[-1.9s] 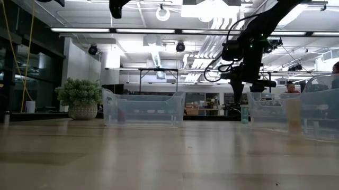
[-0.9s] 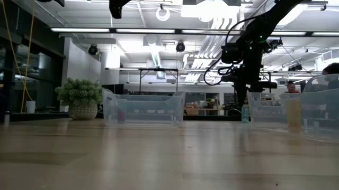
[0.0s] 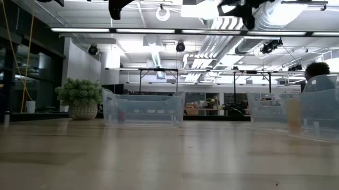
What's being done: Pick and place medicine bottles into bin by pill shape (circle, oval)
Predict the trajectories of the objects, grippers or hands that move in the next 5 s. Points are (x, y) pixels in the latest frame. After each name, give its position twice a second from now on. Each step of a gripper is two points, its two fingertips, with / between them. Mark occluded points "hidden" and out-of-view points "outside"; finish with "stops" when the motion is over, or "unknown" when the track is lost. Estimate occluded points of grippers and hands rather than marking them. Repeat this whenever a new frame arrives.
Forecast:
teal medicine bottle: (211, 15) hidden hidden hidden hidden (286, 98) (279, 111) (278, 114) stops
robot's right gripper: (217, 6)/(218, 13) outside outside outside (289, 51)/(289, 56) (280, 91)/(280, 91) (274, 99)/(275, 99) (272, 98)/(274, 99) (266, 45)/(266, 55) (205, 15)/(205, 30) outside/(202, 11)

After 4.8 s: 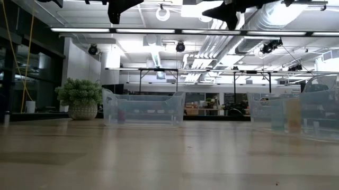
robot's right gripper: outside/(201, 13) outside/(202, 10) outside/(201, 10) outside/(205, 10) (317, 2)/(314, 22) outside outside outside outside outside outside

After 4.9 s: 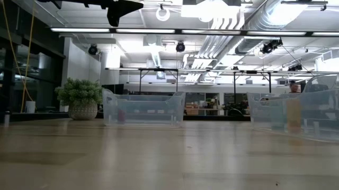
orange medicine bottle: hidden hidden hidden hidden (207, 3) hidden hidden (181, 22) (174, 78) (186, 91) (187, 100)
clear plastic bin: (144, 109) (144, 109) (144, 109) (144, 109) (144, 109) (144, 109) (144, 109) (144, 109) (145, 109) (157, 109) (159, 109)
robot's left gripper: (143, 5)/outside (143, 5)/outside (143, 6)/outside (143, 6)/outside outside outside stops
robot's right gripper: outside outside outside outside outside/(202, 2) outside outside (186, 15)/(189, 24) (177, 72)/(179, 75) (189, 84)/(191, 86) (187, 92)/(190, 93)

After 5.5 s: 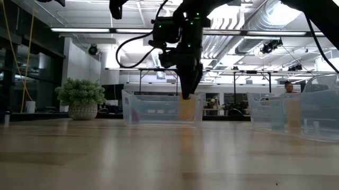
robot's right gripper: (186, 98)/(189, 98) (182, 97)/(186, 98) (192, 68)/(191, 73) (201, 12)/(201, 29) outside/(201, 2) outside/(201, 2) outside/(201, 3) outside/(201, 7) outside/(202, 12) outside/(202, 14) outside/(202, 15)

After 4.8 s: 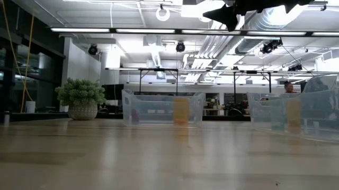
robot's right gripper: outside/(202, 14) outside/(202, 16) (204, 1)/(203, 17) (204, 1)/(203, 17) (204, 1)/(203, 18) (204, 0)/(203, 18) outside/(202, 16) outside/(202, 15) outside/(202, 15) outside/(202, 6) outside

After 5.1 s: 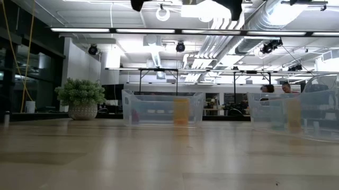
pale yellow medicine bottle: hidden (171, 21) (173, 31) stops
robot's left gripper: outside (166, 18)/(166, 15) (168, 28)/(167, 26) stops
robot's right gripper: outside (198, 5)/(196, 22) (175, 22)/(174, 38) (175, 30)/(174, 45) (174, 37)/(174, 43) (171, 29)/(171, 36) (169, 19)/(169, 33) (179, 33)/(178, 45) (178, 36)/(178, 46) (178, 38)/(178, 44) (178, 39)/(178, 43)

